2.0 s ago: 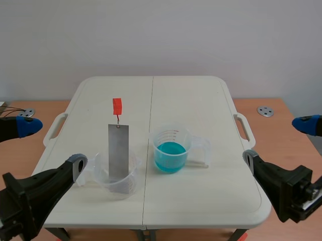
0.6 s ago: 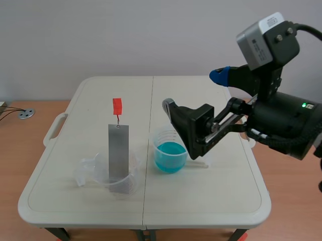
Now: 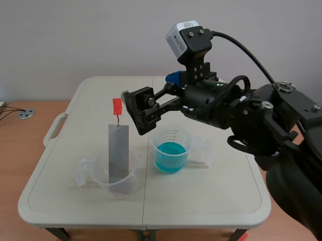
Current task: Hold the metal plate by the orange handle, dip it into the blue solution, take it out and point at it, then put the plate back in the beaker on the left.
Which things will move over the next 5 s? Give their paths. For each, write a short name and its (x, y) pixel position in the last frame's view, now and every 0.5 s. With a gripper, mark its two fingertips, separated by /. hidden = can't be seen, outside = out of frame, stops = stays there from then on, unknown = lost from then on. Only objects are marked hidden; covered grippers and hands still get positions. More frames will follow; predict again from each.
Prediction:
metal plate with orange handle: (119, 153) (119, 153) (119, 153) (118, 153) (115, 153) (110, 153) (106, 140) (106, 118) (131, 97) (156, 77) (169, 75)
robot's right gripper: (129, 95)/(169, 81) (108, 106)/(145, 96) (86, 114)/(125, 102) (93, 115)/(119, 108) (102, 111)/(111, 109) (96, 114)/(96, 113) (94, 105)/(94, 105) (80, 76)/(81, 75) (75, 47)/(76, 46) (142, 18)/(143, 18) (165, 24)/(165, 23)

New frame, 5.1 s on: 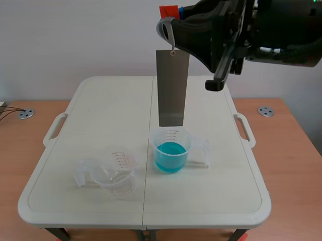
metal plate with orange handle: (172, 76) (175, 70) (175, 69) (175, 70) (174, 70) (175, 71) (175, 74) (173, 86) (171, 104) (170, 118) (171, 128)
robot's left gripper: outside (39, 149)/(39, 149) (98, 129)/(98, 129) (135, 128)/(135, 128) (140, 124)/(140, 124) (122, 123)/(122, 123) (10, 133)/(10, 133) outside outside outside outside
robot's right gripper: (167, 25)/(167, 25) (170, 16)/(171, 15) (170, 19)/(171, 19) (170, 20)/(171, 20) (170, 20)/(171, 20) (170, 20)/(171, 20) (170, 23)/(171, 22) (170, 40)/(171, 40) (169, 66)/(170, 65) (165, 92)/(165, 91) (163, 99)/(164, 99)

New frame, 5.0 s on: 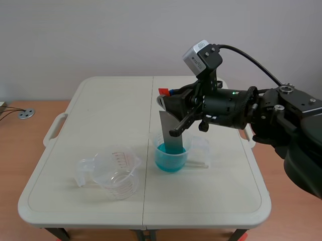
metal plate with orange handle: (171, 128) (171, 129) (171, 129) (171, 129) (171, 129) (171, 129) (174, 118) (175, 107) (171, 94) (170, 85) (169, 78)
robot's left gripper: outside outside outside outside outside outside outside outside outside outside (59, 136)/(59, 136)
robot's right gripper: (163, 99)/(164, 99) (162, 100)/(162, 100) (162, 100)/(162, 100) (162, 100)/(162, 100) (162, 100)/(162, 100) (162, 100)/(162, 100) (169, 98)/(170, 97) (171, 71)/(171, 71) (167, 56)/(167, 55) (164, 42)/(165, 42) (163, 32)/(163, 32)

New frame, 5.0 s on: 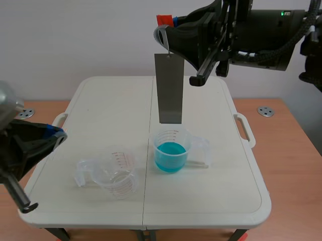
metal plate with orange handle: (169, 78) (169, 78) (169, 78) (169, 78) (163, 81) (151, 86) (127, 95) (97, 105) (90, 104) (95, 101) (99, 113)
robot's left gripper: (59, 136)/(59, 136) (121, 135)/(121, 135) (143, 128)/(143, 128) (144, 127)/(144, 127) (81, 111)/(81, 111) outside outside outside outside outside outside
robot's right gripper: (163, 32)/(163, 32) (163, 32)/(163, 32) (163, 32)/(163, 32) (163, 32)/(163, 32) (163, 32)/(163, 32) (153, 26)/(154, 26) (114, 47)/(114, 47) (70, 57)/(71, 57) (64, 54)/(64, 54) (72, 50)/(72, 50) (74, 73)/(75, 72)

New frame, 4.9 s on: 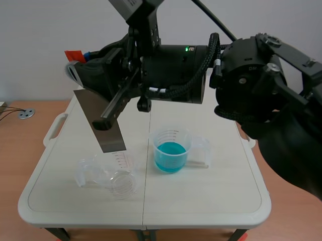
metal plate with orange handle: (99, 111) (100, 123) (108, 141) (108, 149) (109, 155) (118, 152) stops
robot's left gripper: outside outside outside outside outside outside outside outside outside (12, 141)/(59, 175) (46, 117)/(93, 154)
robot's right gripper: (76, 68)/(76, 67) (78, 84)/(78, 84) (90, 108)/(90, 108) (94, 124)/(95, 124) (93, 127)/(98, 124) (102, 115)/(124, 103) (105, 95)/(136, 79) (159, 81)/(189, 65) (233, 89)/(265, 76) (226, 102)/(264, 81) (216, 126)/(259, 96)

